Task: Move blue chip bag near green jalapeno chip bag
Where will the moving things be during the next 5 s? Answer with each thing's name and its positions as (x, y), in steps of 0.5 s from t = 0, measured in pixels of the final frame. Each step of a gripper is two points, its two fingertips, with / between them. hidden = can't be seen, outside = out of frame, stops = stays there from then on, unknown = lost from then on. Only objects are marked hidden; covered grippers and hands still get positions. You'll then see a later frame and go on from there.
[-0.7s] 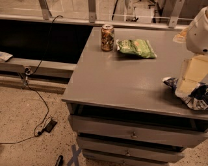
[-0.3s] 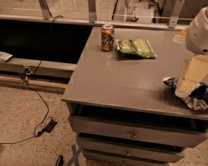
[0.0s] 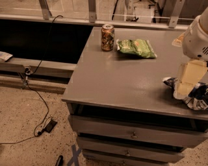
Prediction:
blue chip bag: (192, 93) (192, 93) (192, 93) (192, 93) (191, 91) (192, 86) (195, 76) (195, 59) (191, 46) (182, 39) (166, 39)
robot gripper: (179, 97)/(174, 43) (177, 101)/(172, 52) (177, 103)/(172, 61) (176, 101)/(173, 69) (174, 92)/(174, 76) (175, 83)/(176, 77) (179, 72)/(181, 67) (181, 51)/(183, 47) (179, 36)/(180, 32) (171, 28)/(173, 25) (157, 29)/(159, 25)

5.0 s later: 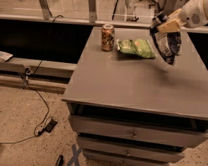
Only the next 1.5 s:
blue chip bag: (166, 39) (160, 42) (154, 45) (150, 48)
robot gripper: (157, 29)/(159, 25) (152, 31)/(156, 24) (148, 33)/(154, 23) (145, 34)/(152, 23)

